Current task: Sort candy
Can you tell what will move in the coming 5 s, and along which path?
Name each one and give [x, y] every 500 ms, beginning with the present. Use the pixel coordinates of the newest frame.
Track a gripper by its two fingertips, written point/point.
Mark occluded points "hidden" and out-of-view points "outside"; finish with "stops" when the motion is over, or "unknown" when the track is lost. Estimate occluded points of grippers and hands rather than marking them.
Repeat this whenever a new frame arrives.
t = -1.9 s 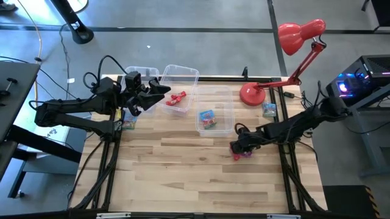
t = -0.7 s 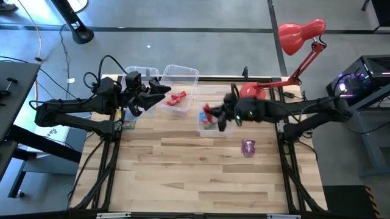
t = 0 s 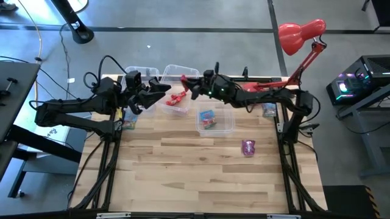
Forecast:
red wrapped candy: [184, 83] [182, 97] [180, 105] stops
purple candy packet: [248, 148] [248, 148] [248, 148] [248, 148] hidden hidden hidden [220, 104] [202, 97] [196, 98] [187, 96]
robot's left gripper: [171, 87]/[165, 93] [173, 91]/[168, 98] [177, 97]/[173, 104] [186, 102]/[183, 108] [185, 104]/[182, 110] [185, 103]/[182, 109] [167, 83]/[161, 90] [176, 93]/[172, 99] [194, 93]/[193, 98] [195, 93]/[195, 97] [189, 91]/[189, 91]
robot's right gripper: [184, 81]/[186, 80] [183, 90]/[188, 82] [219, 116]/[223, 106] [248, 140]/[255, 132] [250, 145]/[259, 140] [249, 142]/[252, 141] [254, 133]/[254, 133] [223, 97]/[223, 97] [208, 95]/[208, 95] [201, 97]/[201, 97] [208, 93]/[211, 90]

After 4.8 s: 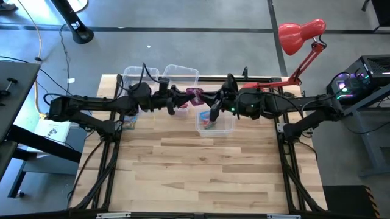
purple candy packet: [195, 96] [176, 96] [156, 96] [144, 96] [144, 96] [144, 96] [144, 96] [144, 96] [144, 93] stops
robot's left gripper: [195, 95]/[195, 95] [158, 81]/[158, 81] [135, 94]/[137, 94] [140, 88]/[145, 90] [137, 127]/[142, 130] [133, 127]/[140, 127] [133, 127]/[139, 126] [135, 127]/[141, 127] [133, 130]/[137, 134] [130, 120]/[134, 124] [130, 119]/[133, 123]
robot's right gripper: [200, 95]/[202, 94] [215, 93]/[220, 88] [213, 92]/[219, 88] [213, 93]/[219, 89] [214, 94]/[220, 89] stops

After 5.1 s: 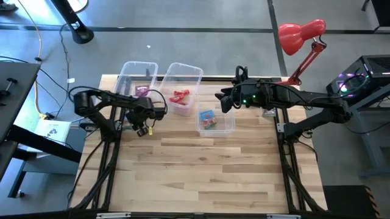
blue candy packet: [129, 121] [129, 121] [135, 121] [151, 127] [187, 132] [206, 120] [209, 119] [209, 122] stops
robot's left gripper: [129, 120]/[132, 125] [131, 124]/[133, 128] [133, 132]/[133, 132] [148, 139]/[148, 139] [176, 133]/[176, 133] [204, 116]/[204, 116] [207, 111]/[209, 116] [183, 108]/[185, 113] [183, 108]/[185, 112] stops
robot's right gripper: [216, 95]/[222, 91] [216, 95]/[221, 91] [216, 96]/[221, 92] [216, 96]/[221, 92] [215, 94]/[220, 90] [219, 88]/[223, 84] [223, 91]/[227, 86] [250, 117]/[256, 112] [263, 118]/[271, 117] [264, 111]/[272, 111] [262, 112]/[268, 111]

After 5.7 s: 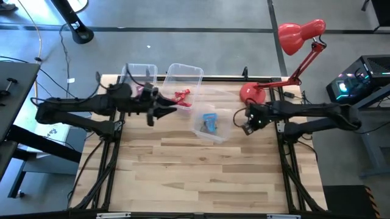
blue candy packet: [210, 125] [211, 126] [211, 127] [211, 127] [211, 127] [211, 120] [211, 111] [211, 105] stops
blue candy packet: hidden [227, 105] [220, 121] [219, 127] hidden hidden hidden [220, 107] stops
clear bin of blue candy: [214, 114] [216, 116] [216, 116] [216, 116] [216, 116] [217, 109] [217, 101] [218, 94] stops
robot's left gripper: [178, 104]/[178, 109] [167, 98]/[169, 103] [170, 104]/[172, 110] [163, 107]/[165, 113] [169, 109]/[171, 114] [169, 110]/[170, 115] [166, 105]/[167, 111] [159, 112]/[159, 117] stops
robot's right gripper: [252, 127]/[252, 126] [233, 107]/[233, 107] [220, 111]/[223, 109] [215, 126]/[217, 122] [213, 145]/[213, 145] [213, 125]/[213, 125] [213, 120]/[213, 120] [215, 113]/[215, 113] [221, 121]/[221, 121] [225, 122]/[225, 122] [234, 126]/[234, 126]

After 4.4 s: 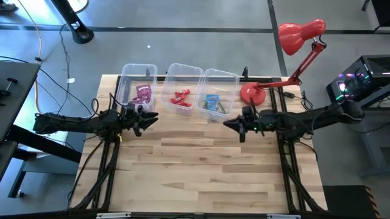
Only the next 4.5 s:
robot's left gripper: [159, 115]/[158, 119] [159, 115]/[158, 119] [159, 115]/[158, 119] [155, 114]/[154, 118] [151, 113]/[150, 117] [153, 116]/[153, 121] stops
robot's right gripper: [223, 123]/[223, 123] [232, 125]/[232, 125] [236, 128]/[236, 128] [237, 130]/[237, 130] [241, 128]/[241, 128] [246, 123]/[246, 123] stops

